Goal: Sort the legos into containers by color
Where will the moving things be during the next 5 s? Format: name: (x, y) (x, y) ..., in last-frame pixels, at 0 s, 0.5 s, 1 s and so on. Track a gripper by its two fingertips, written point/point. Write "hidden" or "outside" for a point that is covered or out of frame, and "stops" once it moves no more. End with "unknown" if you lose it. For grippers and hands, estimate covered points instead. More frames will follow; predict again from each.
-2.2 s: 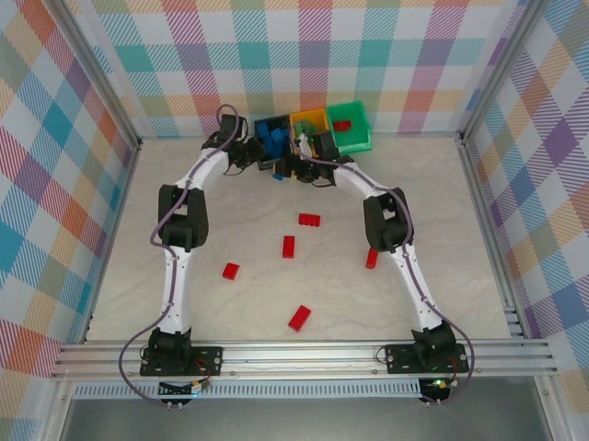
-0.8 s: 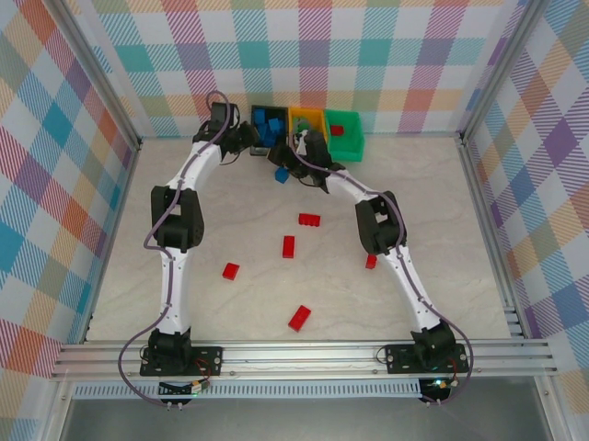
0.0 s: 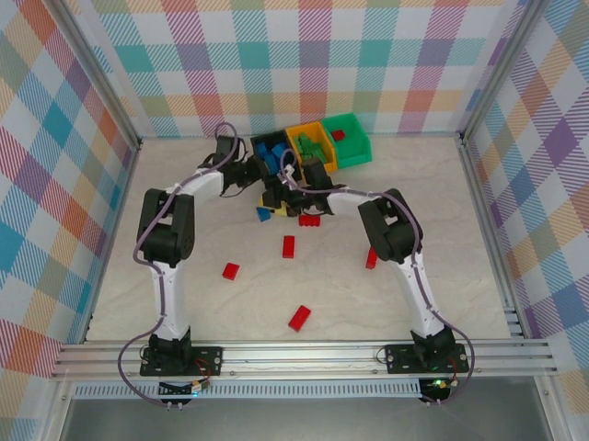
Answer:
black bin: (273, 157) (264, 170) stops
yellow bin: (311, 149) (300, 157) stops
green bin: (347, 141) (333, 144) stops
blue lego brick: (264, 213) (262, 214) (263, 214) (262, 215) (260, 216) (260, 217) hidden (261, 161) hidden (262, 161) (262, 161)
robot's left gripper: (262, 173)/(265, 171) (253, 185)/(256, 183) (238, 182)/(246, 178) (229, 182)/(239, 176) (224, 205)/(234, 198) (221, 220)/(232, 213) (219, 228)/(229, 220) (223, 260)/(245, 249) (223, 271)/(248, 262) (222, 277)/(239, 274) (238, 250)/(242, 250)
robot's right gripper: (259, 205)/(269, 211) (264, 224)/(278, 226) (244, 210)/(262, 204) (250, 212)/(269, 204) (255, 214)/(274, 206) (248, 221)/(265, 213) (254, 206)/(262, 203) (267, 154)/(275, 152) (253, 166)/(270, 164) (264, 181)/(282, 178) (286, 200)/(305, 195)

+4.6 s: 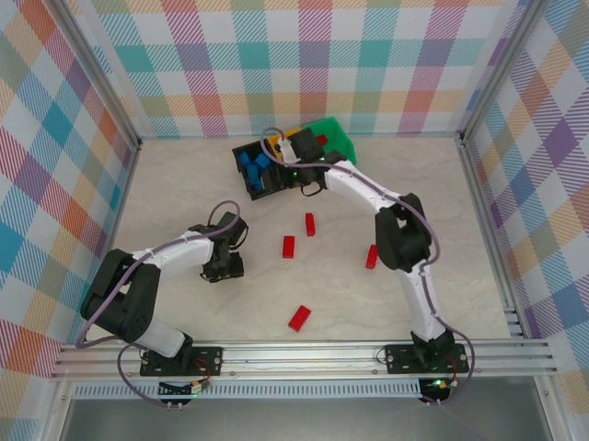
small red lego brick: hidden hidden (286, 162) (320, 124) (324, 125) (328, 148) (330, 159) stops
red lego brick: (372, 256) (372, 256) (372, 256) (372, 256) (372, 256) (372, 256) (371, 256) (370, 255) (350, 207) (326, 143) hidden
robot's left gripper: (223, 277)/(236, 274) (240, 244)/(245, 243) (285, 181)/(289, 180) (323, 135)/(327, 133) (329, 134)/(337, 128) (327, 141)/(342, 130) (315, 147)/(331, 138) (299, 184)/(316, 175) (268, 206)/(286, 196) (263, 237)/(285, 230) (279, 249)/(301, 245)
robot's right gripper: (266, 183)/(284, 179) (290, 205)/(309, 200) (314, 213)/(334, 213) (335, 222)/(354, 225) (340, 232)/(359, 235) (341, 230)/(361, 234) (358, 246)/(380, 250) (365, 258)/(372, 259) (349, 212)/(355, 213) (324, 137)/(334, 139) (327, 171)/(341, 173)

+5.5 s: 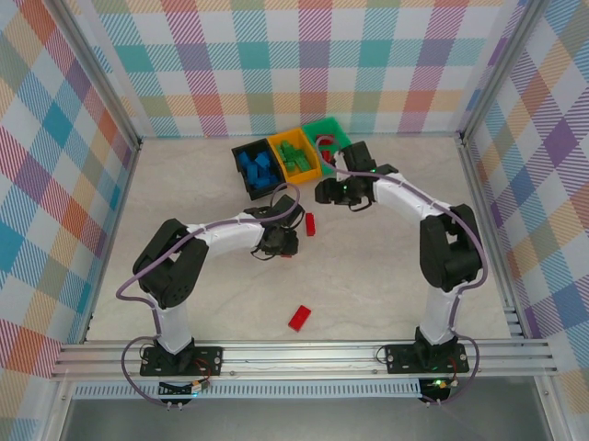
black bin: (260, 169) (260, 169) (260, 169) (259, 169) (257, 171) (265, 180) (277, 192) (282, 197) stops
yellow bin: (295, 157) (295, 157) (295, 157) (295, 158) (295, 166) (305, 185) (318, 194) (323, 198) stops
green bin: (329, 146) (329, 146) (329, 146) (329, 148) (332, 161) (344, 189) (360, 196) (365, 198) stops
blue lego brick: (262, 161) (262, 161) (262, 161) (262, 161) (263, 165) (270, 171) hidden hidden hidden (292, 191) (292, 191)
small red lego brick: (326, 156) (326, 156) (326, 156) (326, 158) (327, 172) (335, 197) (348, 201) stops
red lego brick: hidden (335, 159) hidden (334, 160) (334, 174) (343, 203) (357, 209) (362, 211) stops
red lego brick: (310, 224) (310, 224) (321, 184) (324, 145) (333, 172) (348, 203) (365, 212) (370, 215) hidden (370, 215) (370, 215)
red lego brick: (288, 246) hidden (276, 226) (278, 224) (283, 219) (298, 209) hidden (361, 184) (368, 194) (372, 199) (372, 199)
robot's left gripper: (284, 249)/(291, 249) (273, 237)/(280, 236) (270, 234)/(277, 234) (273, 231)/(280, 230) (275, 230)/(282, 229) (305, 206)/(312, 205) (325, 188)/(332, 187) (346, 188)/(353, 188) (345, 194)/(368, 194) (272, 203)/(294, 196) (253, 231)/(276, 222)
robot's right gripper: (318, 197)/(332, 198) (303, 221)/(316, 220) (318, 192)/(323, 192) (321, 141)/(325, 141) (329, 163)/(333, 163) (328, 191)/(343, 193) (349, 178)/(367, 181) (375, 190)/(393, 197) (356, 232)/(373, 236) (316, 312)/(337, 305) (291, 335)/(312, 323)

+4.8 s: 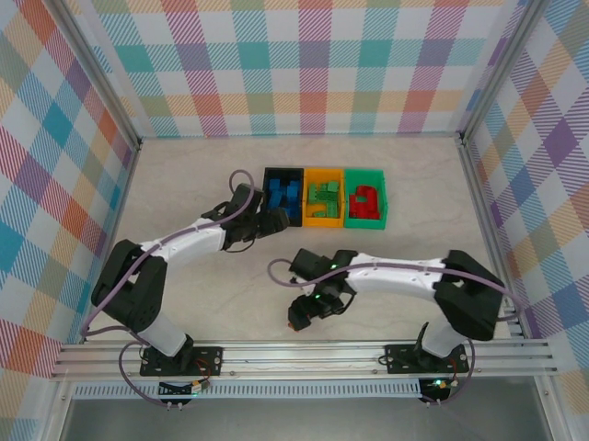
red lego brick: (299, 318) (296, 317) (296, 315) (308, 295) (334, 243) (343, 223) (352, 202) (359, 187) stops
robot's left gripper: (260, 228)/(282, 220) (241, 228)/(264, 220) (223, 238)/(247, 228) (209, 244)/(233, 233) (209, 244)/(232, 233) (197, 244)/(227, 230) (177, 233)/(209, 219) (172, 228)/(205, 219) (186, 220)/(218, 217) stops
robot's right gripper: (298, 326)/(319, 317) (286, 328)/(309, 316) (291, 316)/(302, 309) (299, 302)/(306, 298) (343, 229)/(350, 229) (353, 175)/(371, 178) (375, 186)/(399, 187) (407, 206)/(440, 212) (394, 212)/(424, 214) (389, 212)/(419, 212) (388, 212)/(417, 212)

